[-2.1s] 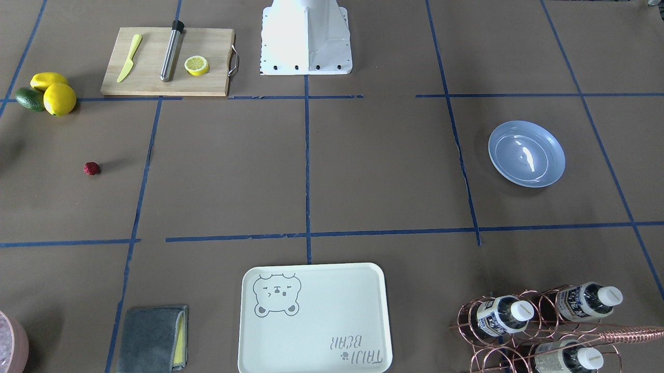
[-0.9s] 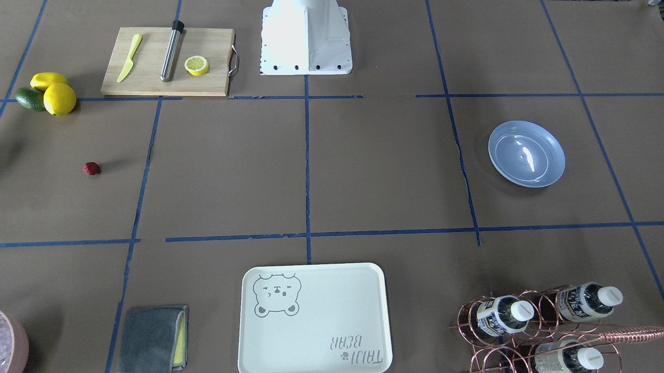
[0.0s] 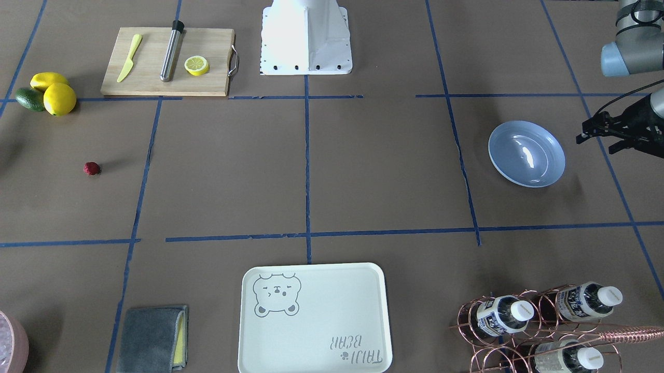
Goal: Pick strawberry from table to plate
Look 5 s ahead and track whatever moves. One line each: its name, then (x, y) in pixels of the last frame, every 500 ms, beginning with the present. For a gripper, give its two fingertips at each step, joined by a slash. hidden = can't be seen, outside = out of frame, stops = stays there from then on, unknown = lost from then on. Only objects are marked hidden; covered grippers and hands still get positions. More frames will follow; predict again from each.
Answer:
light blue plate: (527, 153) (527, 153) (519, 153) (504, 152) (488, 151) (434, 155) (368, 159) (306, 163) stops
robot's left gripper: (609, 151)/(578, 141) (586, 158)/(557, 149) (579, 162)/(554, 155) (561, 160)/(559, 159) (534, 153)/(532, 152) (437, 150)/(436, 150) (356, 153)/(354, 153) (344, 160)/(342, 159) (346, 159)/(338, 158) (350, 148)/(323, 141) (350, 145)/(323, 139)
robot's right gripper: outside outside outside outside outside outside outside outside outside (33, 132)/outside (101, 150)/(65, 151)

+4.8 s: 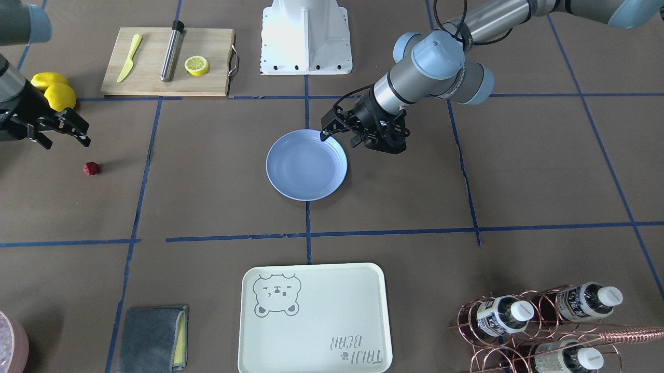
small red strawberry: (91, 168) (91, 168) (91, 168) (91, 168) (120, 156) (213, 144) (285, 138) (294, 147) (303, 156) (307, 160) (307, 160)
robot's left gripper: (350, 145)/(322, 138) (351, 147)/(323, 141) (352, 148)/(324, 142) (351, 147)/(323, 141) (351, 142)/(324, 135) (377, 128)/(350, 118) (399, 122)/(370, 112) (402, 126)/(373, 118) (402, 127)/(373, 119) (404, 128)/(375, 121) (436, 136)/(407, 129)
robot's right gripper: (88, 145)/(52, 147) (111, 160)/(74, 161) (110, 167)/(74, 168) (99, 169)/(86, 169) (129, 158)/(117, 158) (225, 141)/(214, 142) (303, 140)/(292, 139) (313, 159)/(303, 157) (312, 162)/(301, 160) (318, 159)/(292, 153) (253, 140)/(221, 136)

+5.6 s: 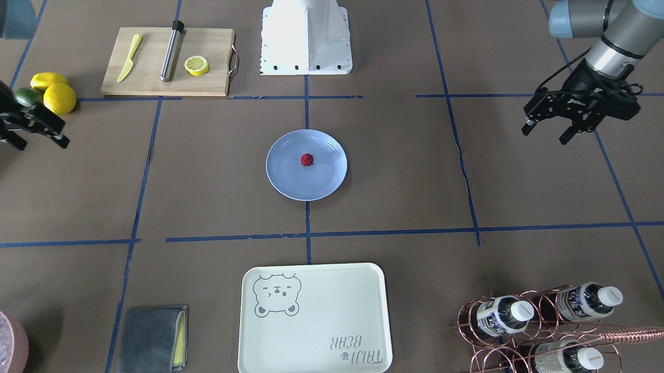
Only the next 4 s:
robot's left gripper: (558, 142)/(523, 134) (640, 134)/(600, 124) outside outside/(663, 105) outside/(660, 106) outside/(659, 105) outside/(662, 108) stops
robot's right gripper: (70, 146)/(31, 148) outside outside stops

